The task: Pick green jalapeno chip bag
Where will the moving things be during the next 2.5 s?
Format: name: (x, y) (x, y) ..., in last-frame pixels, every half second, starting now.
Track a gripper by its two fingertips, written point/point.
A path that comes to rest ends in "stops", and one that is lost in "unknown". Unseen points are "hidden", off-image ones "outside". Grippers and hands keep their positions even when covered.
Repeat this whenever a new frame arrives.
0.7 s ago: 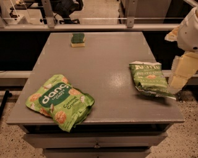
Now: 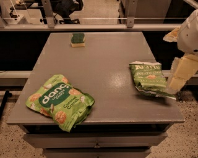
robot gripper: (170, 93)/(164, 39) (164, 98)/(161, 48) (159, 103)/(158, 57) (155, 95)/(156, 62) (152, 87)/(153, 67) (150, 82)/(152, 71)

